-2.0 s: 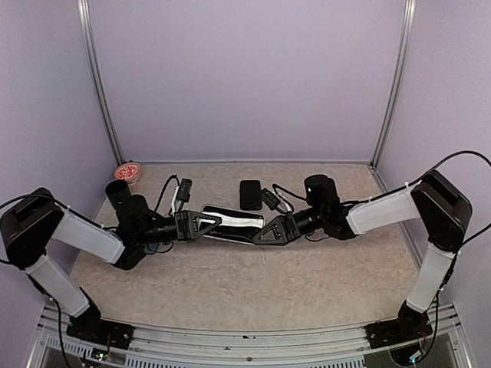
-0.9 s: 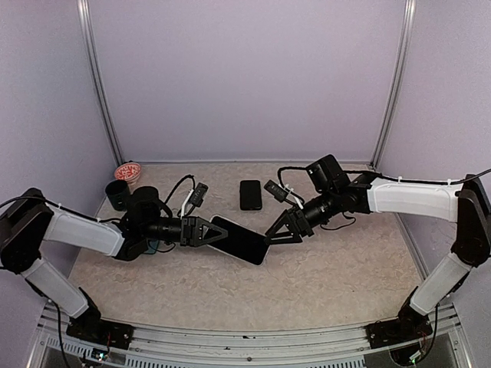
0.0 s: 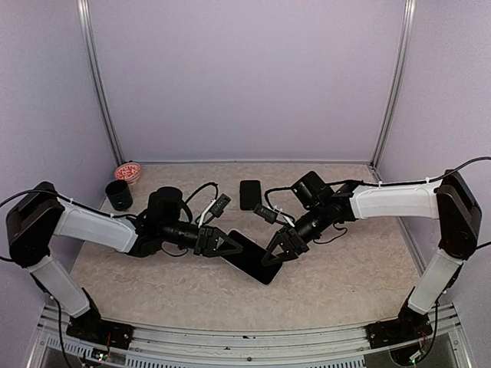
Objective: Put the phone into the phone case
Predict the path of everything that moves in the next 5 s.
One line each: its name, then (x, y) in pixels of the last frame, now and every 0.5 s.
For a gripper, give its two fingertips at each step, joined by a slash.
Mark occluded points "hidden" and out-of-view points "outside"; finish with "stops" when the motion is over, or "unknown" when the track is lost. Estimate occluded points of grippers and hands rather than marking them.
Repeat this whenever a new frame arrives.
black phone with light rim: (251, 257) (251, 256) (248, 247) (246, 227) (245, 212) (243, 209) (243, 210) (236, 197) (228, 178) (216, 185) (207, 187)
robot's left gripper: (242, 249)/(242, 249) (243, 250)/(243, 251) (237, 235)/(238, 236) (230, 220)/(230, 221) (236, 219)/(237, 219) (237, 214)/(237, 214) (237, 213)/(237, 212) (226, 199)/(227, 199) (221, 179)/(222, 178) (209, 181)/(210, 180) (200, 194)/(201, 193)
robot's right gripper: (263, 263)/(263, 260) (262, 263)/(261, 263) (257, 255)/(257, 255) (254, 231)/(255, 231) (253, 218)/(253, 218) (250, 221)/(251, 220) (250, 221)/(251, 221) (257, 217)/(262, 217) (260, 220)/(267, 219) (262, 221)/(270, 219) (263, 225)/(271, 223)

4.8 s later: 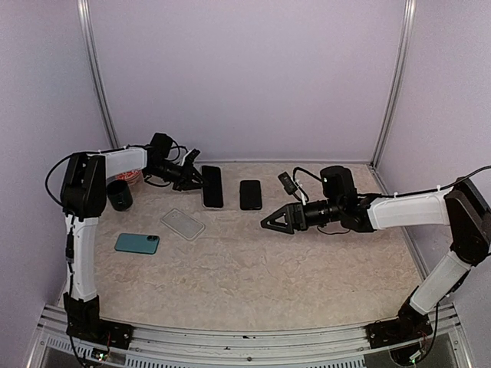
black phone with light rim: (212, 186) (201, 187) (201, 189) (201, 192) stops
robot's left gripper: (206, 186)/(207, 185) (195, 187)/(196, 185) (195, 192)/(196, 190) (196, 192)/(198, 189) (197, 189)/(199, 186) (197, 189)/(199, 185) (192, 193)/(195, 189) (187, 191)/(191, 185) (174, 177)/(187, 164) (153, 201)/(174, 187) (129, 210)/(151, 192)

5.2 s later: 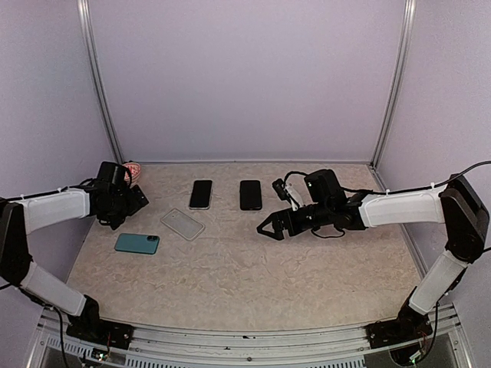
teal phone: (137, 243) (137, 243) (139, 243) (141, 244) (154, 245) (171, 249) (197, 255) (212, 260) (216, 261) stops
robot's left gripper: (122, 218)/(144, 201) (111, 230)/(132, 212) (113, 238)/(135, 222) (120, 239)/(141, 223) (132, 238)/(154, 223) (148, 241)/(172, 228) (174, 243)/(201, 233) (192, 246)/(218, 238) (184, 233)/(209, 222) (148, 223)/(170, 208) (148, 232)/(170, 217)
robot's right gripper: (258, 230)/(277, 224) (258, 230)/(276, 224) (257, 231)/(276, 224) (257, 231)/(276, 225) (257, 231)/(276, 225) (258, 231)/(277, 223) (255, 239)/(275, 225) (252, 247)/(270, 228) (238, 254)/(256, 233) (224, 265)/(241, 243) (219, 270)/(233, 247)

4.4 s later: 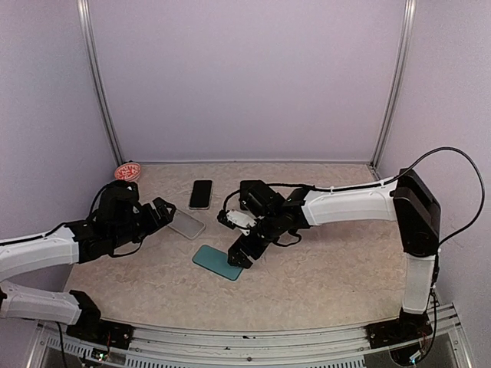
teal phone: (219, 262) (219, 262) (219, 262) (219, 262) (219, 262) (218, 262) (217, 262) (219, 257) (225, 242) (230, 226) (232, 221)
robot's left gripper: (152, 223)/(174, 207) (148, 233)/(169, 217) (148, 235)/(169, 218) (148, 237)/(168, 220) (148, 239)/(169, 222) (148, 240)/(169, 223) (148, 242)/(169, 225) (148, 242)/(169, 225) (155, 243)/(175, 228) (182, 249)/(204, 242) (215, 244)/(232, 240)
robot's right gripper: (230, 264)/(247, 243) (219, 268)/(234, 245) (215, 270)/(229, 247) (213, 272)/(226, 248) (212, 273)/(225, 249) (210, 275)/(221, 252) (210, 272)/(219, 253) (212, 265)/(222, 247) (216, 246)/(231, 232) (219, 228)/(237, 219) (221, 222)/(241, 214)

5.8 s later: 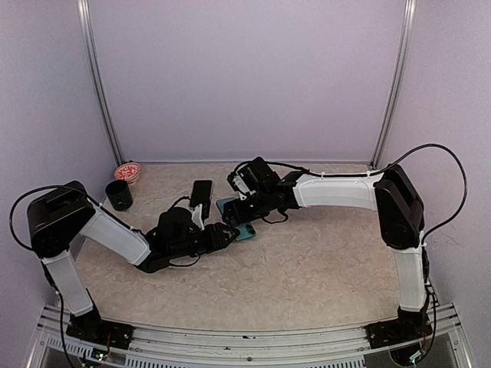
teal phone: (236, 219) (236, 218) (237, 217) (235, 222) (227, 212) (227, 207) (229, 212) (232, 218) (235, 219) stops
robot's left gripper: (229, 236)/(238, 232) (235, 234)/(240, 232) (236, 234)/(237, 233) (234, 239)/(235, 238) (223, 229)/(225, 229) (218, 227)/(220, 228) (218, 229)/(220, 230) (220, 232)/(221, 233) stops
robot's right gripper: (225, 218)/(245, 212) (225, 218)/(246, 212) (225, 216)/(246, 211) (223, 212)/(250, 206) (230, 195)/(257, 192) (242, 192)/(263, 196) (239, 197)/(256, 204) (237, 199)/(251, 210) (236, 207)/(248, 217) (237, 207)/(245, 215) (241, 211)/(245, 216)

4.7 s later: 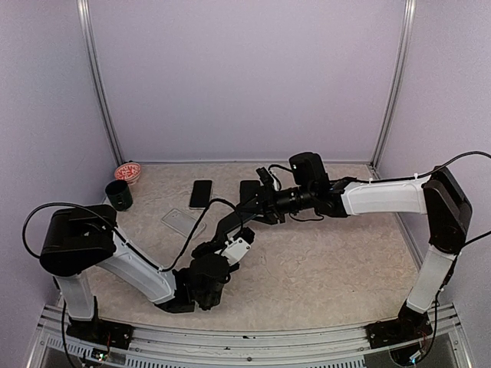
teal phone: (237, 219) (238, 219) (239, 219) (242, 217) (250, 213) (259, 207) (268, 202) (273, 202) (276, 204) (278, 202) (286, 194)
clear phone case: (183, 224) (183, 224) (183, 224) (183, 224) hidden hidden (183, 224) (183, 224) (185, 226) (189, 230) (202, 233)
robot's left gripper: (221, 233)/(223, 234) (220, 233)/(222, 235) (216, 226)/(225, 233) (211, 224)/(228, 235) (199, 221)/(225, 235) (180, 207)/(214, 216) (176, 209)/(207, 211) (183, 222)/(210, 220) (193, 227)/(218, 223) (199, 232)/(218, 230) (212, 237)/(230, 234)
robot's right gripper: (238, 208)/(245, 214) (242, 212)/(246, 217) (244, 213)/(247, 216) (248, 213)/(249, 214) (254, 209)/(254, 211) (265, 205)/(266, 206) (276, 197)/(277, 198) (281, 200)/(282, 201) (283, 201)/(284, 202) (285, 202)/(285, 203) (295, 191)/(295, 192)

